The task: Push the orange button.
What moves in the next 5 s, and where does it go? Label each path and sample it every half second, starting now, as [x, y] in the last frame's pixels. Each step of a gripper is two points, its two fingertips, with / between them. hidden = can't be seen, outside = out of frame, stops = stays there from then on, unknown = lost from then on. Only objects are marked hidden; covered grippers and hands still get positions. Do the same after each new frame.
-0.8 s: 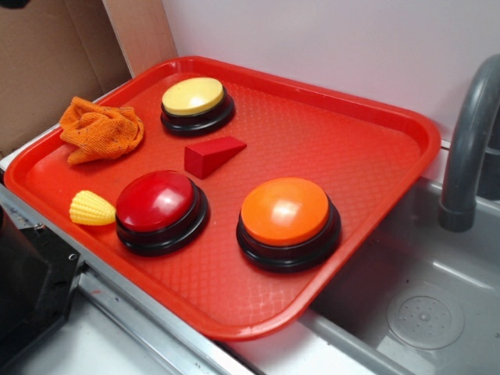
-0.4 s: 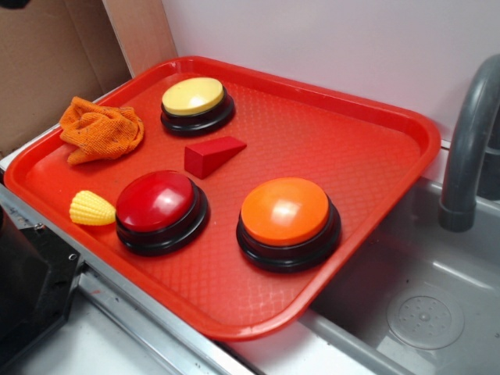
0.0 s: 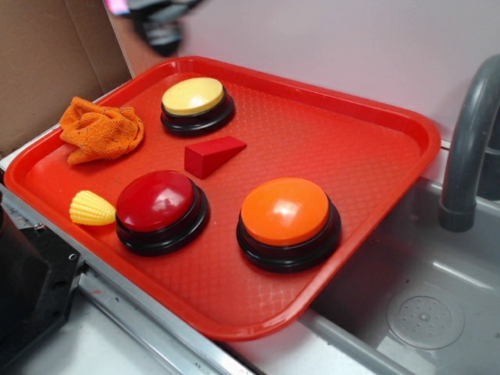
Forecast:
robot's right gripper: [133, 26]/[163, 54] [310, 58]/[337, 100] [305, 139]/[327, 184] [220, 158]/[231, 212] [219, 165]/[232, 216] [235, 185]/[248, 235] [262, 191]/[281, 236] [232, 162]/[247, 210] [183, 132]/[197, 174] [157, 117]/[173, 156] [140, 105]/[157, 141]

